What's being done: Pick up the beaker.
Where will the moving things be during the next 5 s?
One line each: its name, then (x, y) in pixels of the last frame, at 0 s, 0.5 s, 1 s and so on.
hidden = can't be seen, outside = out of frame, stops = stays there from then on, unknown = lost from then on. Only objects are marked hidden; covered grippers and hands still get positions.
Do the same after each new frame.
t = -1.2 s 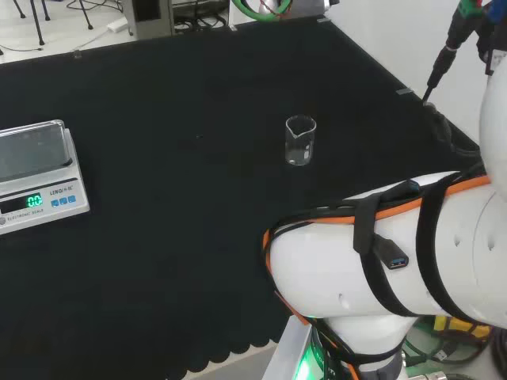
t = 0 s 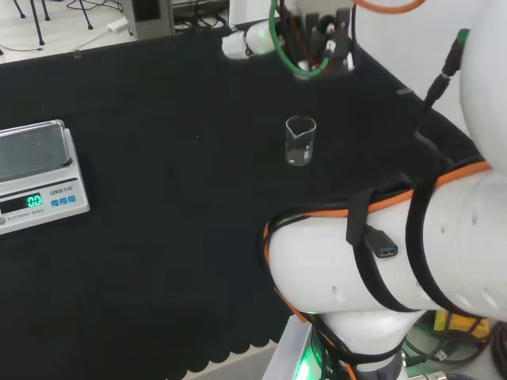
clear glass beaker: (300, 141) (300, 141) (300, 141) (300, 141) (300, 141) (300, 141) (298, 141) (295, 140) (294, 141) (292, 142) (290, 134)
robot's hand: (254, 17) (255, 67) (277, 109) (297, 111) (301, 110) (312, 125) (311, 138) (309, 142) (297, 140) (292, 148) (294, 143)

